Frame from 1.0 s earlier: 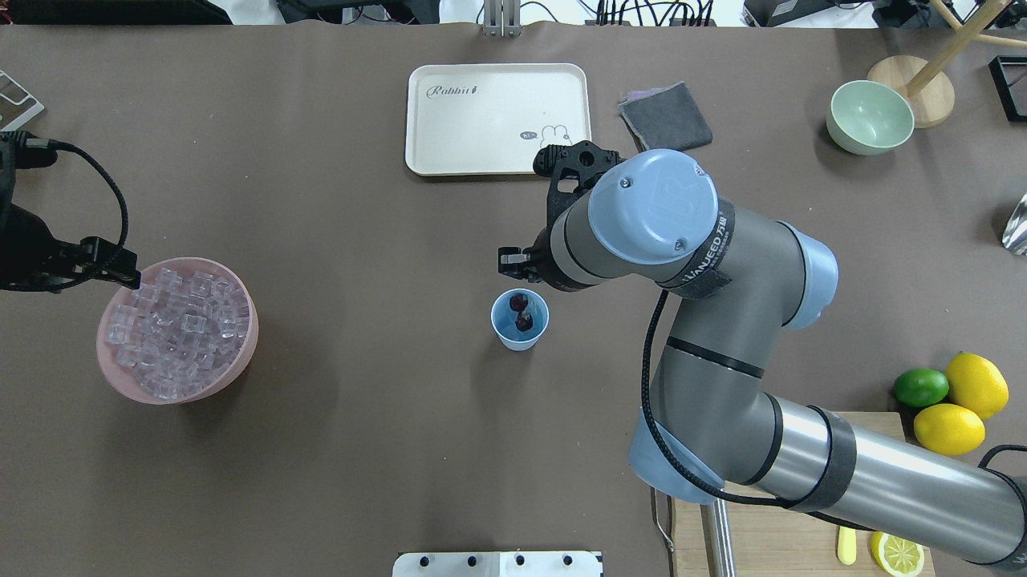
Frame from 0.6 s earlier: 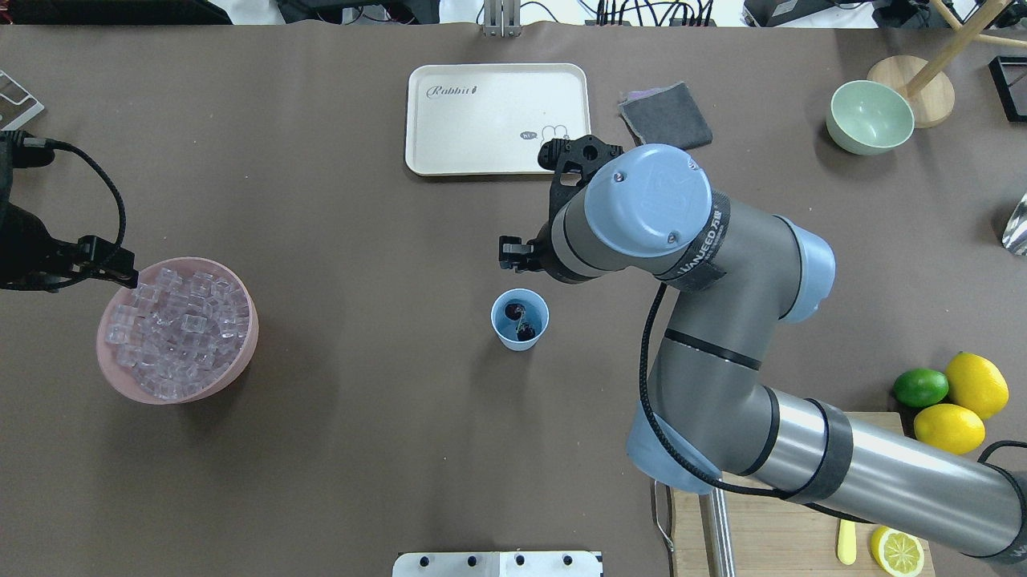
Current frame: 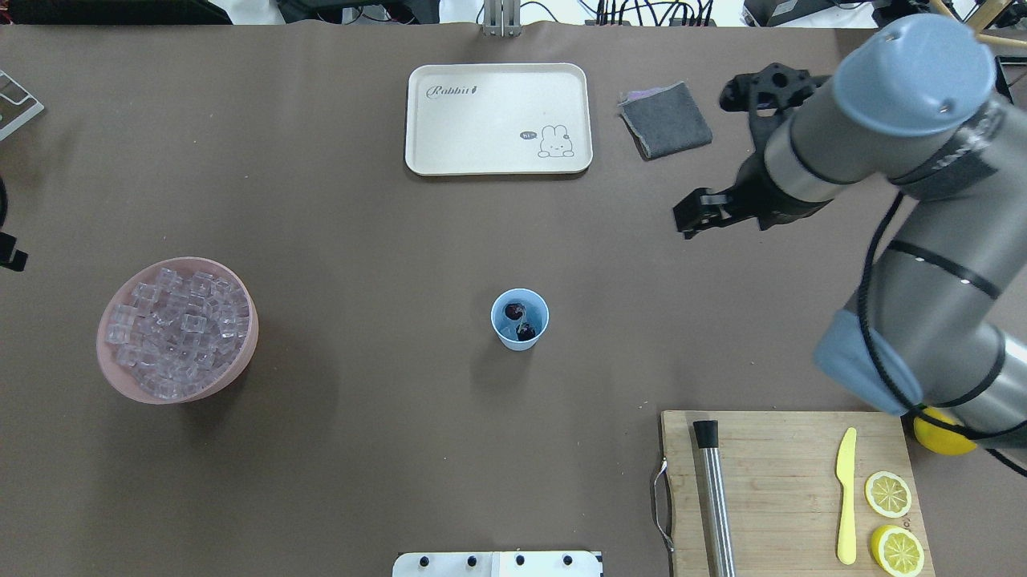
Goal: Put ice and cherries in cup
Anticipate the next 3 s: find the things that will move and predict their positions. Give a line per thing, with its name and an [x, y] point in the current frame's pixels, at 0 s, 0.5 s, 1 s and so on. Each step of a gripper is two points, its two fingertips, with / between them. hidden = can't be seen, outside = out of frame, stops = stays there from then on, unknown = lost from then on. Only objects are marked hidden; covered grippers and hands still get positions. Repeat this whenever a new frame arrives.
robot's left gripper: outside/[20, 264] outside outside outside stops
robot's right gripper: [678, 232]/[746, 224] [869, 220]/[933, 198] outside outside stops

